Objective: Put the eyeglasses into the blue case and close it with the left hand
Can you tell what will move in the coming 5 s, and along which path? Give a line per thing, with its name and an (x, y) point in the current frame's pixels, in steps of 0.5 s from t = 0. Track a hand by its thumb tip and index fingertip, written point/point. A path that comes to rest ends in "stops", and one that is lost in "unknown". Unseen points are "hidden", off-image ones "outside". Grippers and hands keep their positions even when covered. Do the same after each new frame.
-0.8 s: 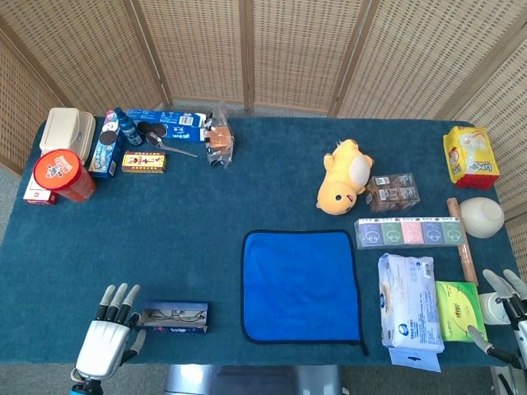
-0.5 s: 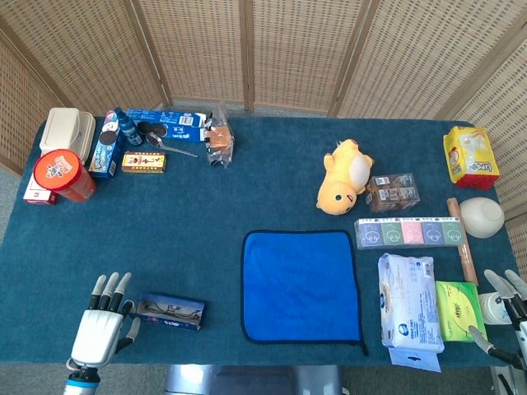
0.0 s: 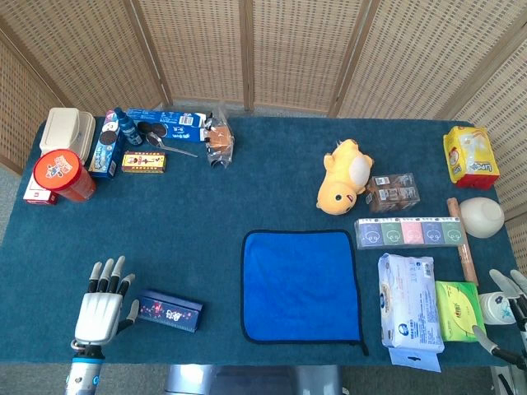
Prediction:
blue eyeglasses case: (169, 310) (169, 309) (168, 309) (168, 309) (168, 309) (166, 308) (161, 290) (165, 264) (173, 259) stops
left robot hand: (136, 301)/(133, 276) (141, 289)/(136, 260) (139, 300)/(133, 261) (132, 316)/(141, 274) (143, 320)/(162, 280) (154, 317)/(172, 287) (152, 301)/(166, 275) (157, 276)/(169, 249) (155, 281)/(169, 243) (113, 300)/(117, 254) (56, 328)/(46, 280)
right robot hand: (474, 327)/(491, 270) (477, 328)/(495, 272) (473, 324)/(491, 268) (470, 319)/(488, 263) (473, 318)/(493, 262) (475, 318)/(497, 263) (472, 317)/(493, 262) (471, 317)/(491, 262) (468, 313)/(485, 258) (456, 308)/(469, 254) (444, 304)/(452, 251)

